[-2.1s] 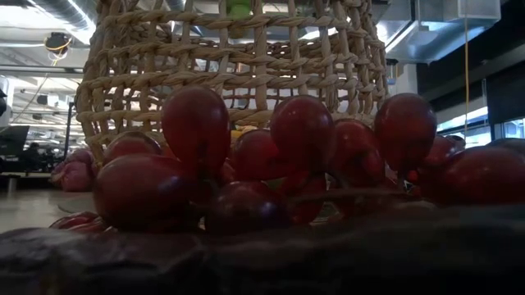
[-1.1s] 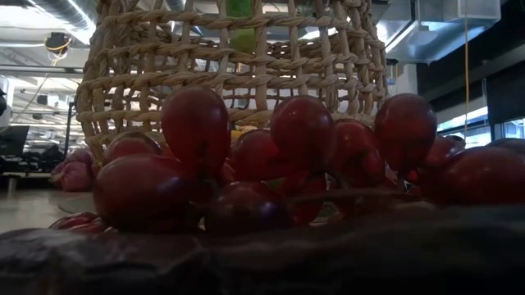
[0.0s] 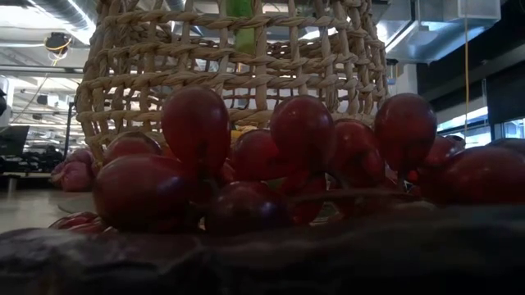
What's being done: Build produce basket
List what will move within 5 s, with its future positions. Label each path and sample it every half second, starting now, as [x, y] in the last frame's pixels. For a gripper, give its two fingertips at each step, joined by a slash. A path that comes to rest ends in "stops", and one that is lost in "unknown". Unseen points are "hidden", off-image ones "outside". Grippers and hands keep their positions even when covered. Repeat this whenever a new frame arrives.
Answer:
green lettuce leaf: [241, 16] [242, 16] [242, 17] [241, 17] [241, 17] [242, 17] [242, 17] [227, 22] [242, 20] [267, 16] [245, 13]

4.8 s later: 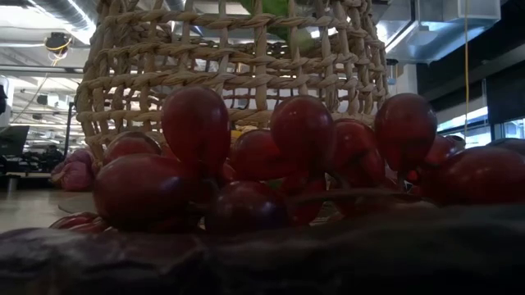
green lettuce leaf: [277, 12] [197, 15] [221, 25] [205, 25] [214, 26] [222, 27] [236, 29] [234, 30] [225, 33] [217, 35] [220, 36]

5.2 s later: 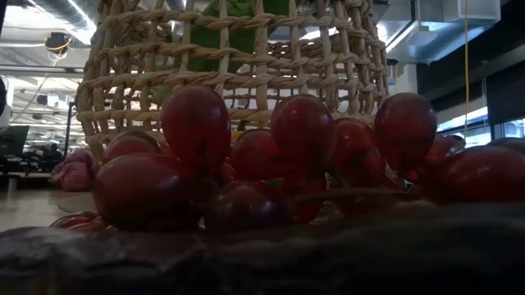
green lettuce leaf: [220, 37] [230, 37] [267, 56] [269, 86] stops
left gripper: outside outside outside outside outside outside outside outside outside [177, 46]/[193, 43] [194, 64]/[211, 61]

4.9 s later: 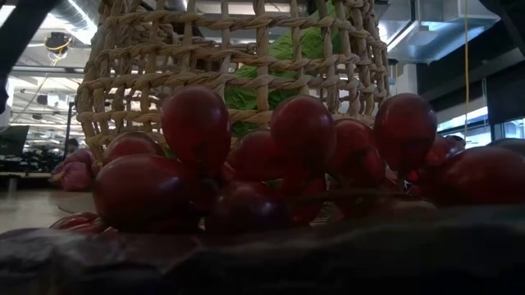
left gripper: [193, 62]/[209, 59] [198, 68]/[216, 65] [199, 70]/[218, 67] [200, 70]/[218, 67] [201, 70]/[219, 67] [202, 70]/[220, 67] [202, 70]/[220, 67] [200, 70]/[217, 67] [199, 70]/[213, 67] [200, 69]/[213, 66] [201, 67]/[212, 65]
right gripper: [305, 34]/[326, 34] [299, 37]/[320, 37] stops

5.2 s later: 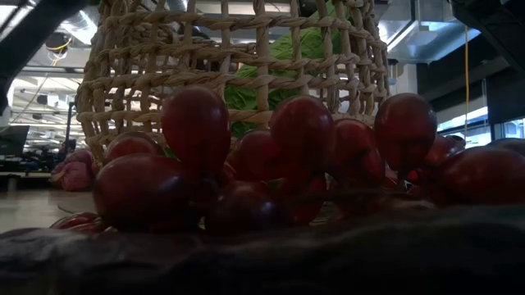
green vegetable: hidden hidden [205, 36] hidden hidden hidden [215, 8] [220, 10] [219, 10] [212, 19] [189, 65]
left gripper: [202, 66]/[212, 64] [206, 50]/[216, 48] [195, 36]/[205, 34] [199, 17]/[209, 15] outside outside outside outside outside outside outside
right gripper: [295, 39]/[317, 39] [295, 39]/[317, 39] [295, 39]/[317, 39] [298, 38]/[320, 38] [307, 33]/[328, 33] [312, 29]/[333, 29] stops

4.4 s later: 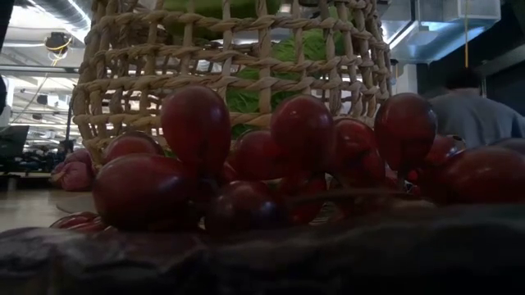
green vegetable: [217, 10] [193, 56] [170, 102] [156, 129] stops
left gripper: outside outside outside [205, 25]/[238, 23] [195, 37]/[223, 35] [191, 43]/[217, 41] [191, 48]/[216, 46] [192, 53]/[217, 51] [195, 56]/[219, 53] [198, 58]/[221, 55] [199, 59]/[221, 56]
right gripper: [312, 29]/[333, 29] [312, 29]/[333, 29] [312, 29]/[333, 29] [311, 30]/[332, 30] [309, 32]/[330, 32] [302, 47]/[322, 47] [294, 60]/[313, 60] [287, 67]/[307, 67] stops

